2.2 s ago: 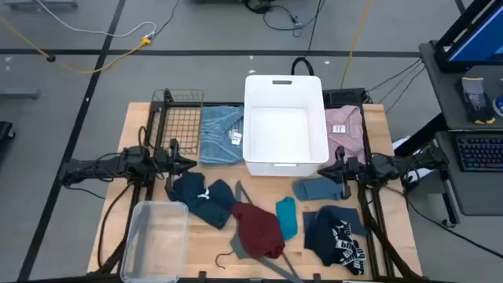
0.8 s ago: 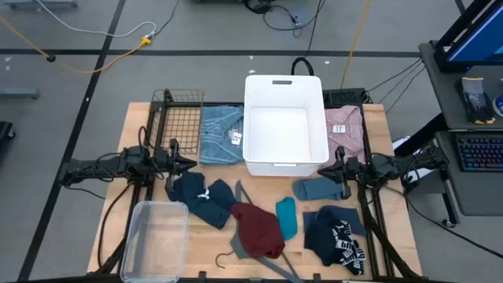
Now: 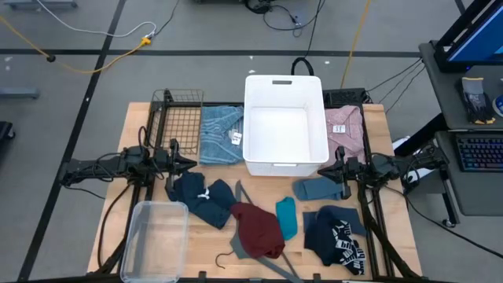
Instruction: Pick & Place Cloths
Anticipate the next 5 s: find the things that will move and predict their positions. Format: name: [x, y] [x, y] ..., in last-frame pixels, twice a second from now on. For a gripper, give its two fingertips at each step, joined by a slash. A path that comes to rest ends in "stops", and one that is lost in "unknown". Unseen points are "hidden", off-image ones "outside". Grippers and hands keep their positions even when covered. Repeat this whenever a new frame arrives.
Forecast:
robot's left gripper: [197, 164]/[197, 165] [197, 164]/[197, 165] [197, 164]/[197, 165] [197, 164]/[197, 165] [197, 164]/[197, 165] [191, 157]/[191, 158] [187, 143]/[187, 145] [196, 149]/[196, 150] [219, 149]/[219, 150] [223, 149]/[223, 150] [218, 172]/[219, 173]
robot's right gripper: [318, 172]/[318, 172] [318, 172]/[318, 172] [319, 172]/[319, 172] [325, 165]/[325, 165] [329, 162]/[329, 162] stops

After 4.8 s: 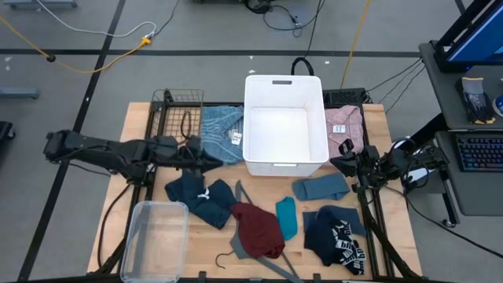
robot's left gripper: [223, 164]/[223, 165] [211, 183]/[211, 183] [212, 181]/[212, 182] [213, 175]/[214, 176] [207, 186]/[208, 186] [207, 188]/[208, 188] [199, 189]/[200, 190] [201, 187]/[202, 188] [202, 188]/[210, 192] [201, 177]/[209, 185] [197, 177]/[203, 187]

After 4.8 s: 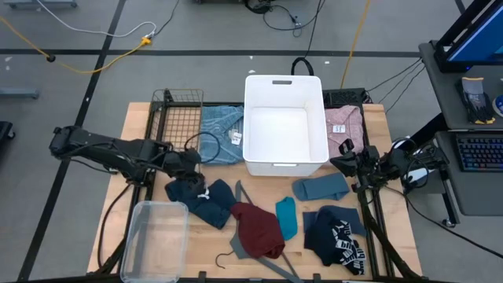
navy beanie with white logo: [203, 198] [203, 198] [204, 199] [205, 200] [207, 201] [212, 193] [213, 169] [193, 152] [200, 149] [188, 129] [175, 109]
robot's left gripper: [197, 175]/[204, 185] [193, 177]/[199, 189] [192, 177]/[197, 190] [201, 185]/[202, 189] [204, 189]/[204, 189] [209, 174]/[209, 175] [199, 151]/[199, 151] [168, 136]/[167, 137] [174, 112]/[174, 112] [151, 80]/[151, 80] [155, 75]/[156, 75]

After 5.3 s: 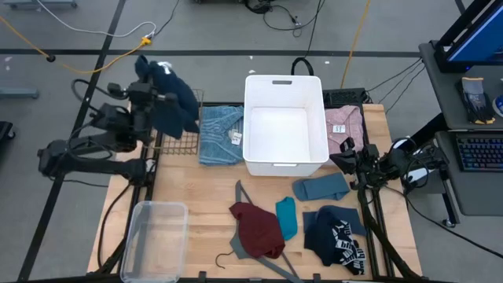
navy beanie with white logo: [168, 97] [163, 101] [177, 103] [177, 119] [180, 124] stops
robot's left gripper: [148, 68]/[149, 68] [152, 69]/[153, 69] [163, 75]/[164, 75] [168, 94]/[168, 94] [177, 106]/[178, 107] [179, 106]/[183, 108] [170, 96]/[183, 101] [199, 109]/[205, 116] [212, 149]/[212, 152] [213, 167]/[213, 167] [228, 188]/[228, 188]

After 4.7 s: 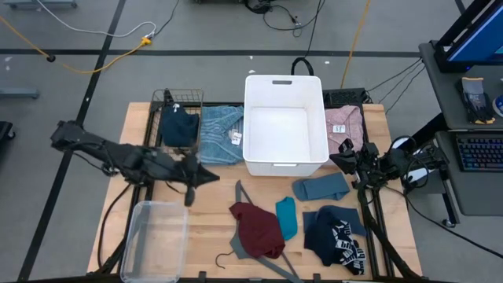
maroon beanie: [259, 230] [259, 230] [259, 230] [259, 230] [259, 230] [259, 231] [261, 232] [262, 230] [235, 186] [234, 202] [230, 213]
robot's left gripper: [220, 179]/[220, 179] [238, 194]/[238, 195] [245, 207]/[246, 211] [243, 208]/[242, 221] [244, 207]/[240, 221] [247, 207]/[243, 220] [246, 213]/[246, 214] [248, 211]/[248, 211] [240, 180]/[240, 181] [230, 193]/[230, 193] [207, 237]/[207, 237]

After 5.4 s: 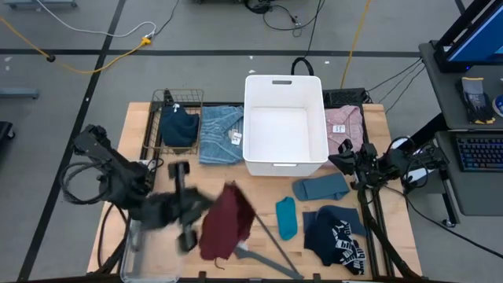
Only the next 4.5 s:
maroon beanie: [226, 222] [214, 142] [221, 109] [173, 83] [166, 82] [173, 100] [182, 116] stops
robot's left gripper: [222, 203]/[222, 203] [209, 128]/[209, 128] [203, 81]/[203, 81] [178, 58]/[178, 58] [163, 57]/[163, 57] [170, 85]/[170, 85] [178, 109]/[178, 109] [186, 113]/[187, 115] [183, 109]/[189, 117] [180, 102]/[189, 111]

